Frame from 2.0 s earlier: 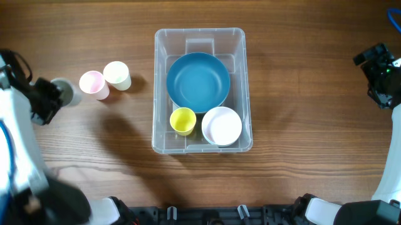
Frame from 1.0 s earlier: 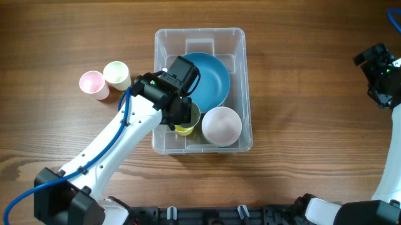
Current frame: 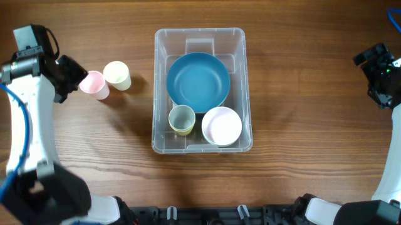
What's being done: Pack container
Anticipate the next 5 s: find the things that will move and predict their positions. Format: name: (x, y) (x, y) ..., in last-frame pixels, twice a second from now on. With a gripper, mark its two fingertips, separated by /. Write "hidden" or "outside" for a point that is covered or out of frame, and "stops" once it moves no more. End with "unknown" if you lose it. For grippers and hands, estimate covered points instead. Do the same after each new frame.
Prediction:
pink cup: (95, 85) (96, 84) (132, 97) (168, 109) (182, 116) stops
cream cup: (118, 76) (118, 75) (118, 75) (118, 76) hidden (118, 76) (119, 78) (140, 87) (175, 101) (182, 115) (181, 115)
robot's left gripper: (68, 89)/(82, 75) (87, 92)/(87, 91) (69, 91)/(69, 91) (165, 105)/(165, 105) (146, 100)/(175, 99) (75, 75)/(96, 62) (108, 87)/(115, 83) (121, 78)/(121, 78) (164, 107)/(164, 107) (147, 103)/(181, 98) (97, 101)/(140, 95)

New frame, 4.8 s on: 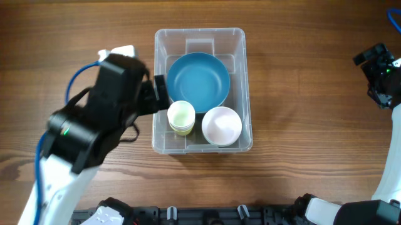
robot's left gripper: (122, 90)/(161, 84) (67, 117)/(113, 108) (92, 105)/(126, 94) (104, 131)/(134, 123) (101, 134)/(129, 125) (103, 138)/(131, 129) stops
robot's right gripper: (359, 59)/(376, 90) (359, 59)/(376, 90) (359, 59)/(376, 90) (359, 59)/(376, 90) (359, 59)/(376, 90) (359, 59)/(376, 90) (353, 55)/(371, 86) (310, 80)/(338, 96) (284, 121)/(317, 120) (282, 124)/(314, 123) (282, 124)/(314, 123)

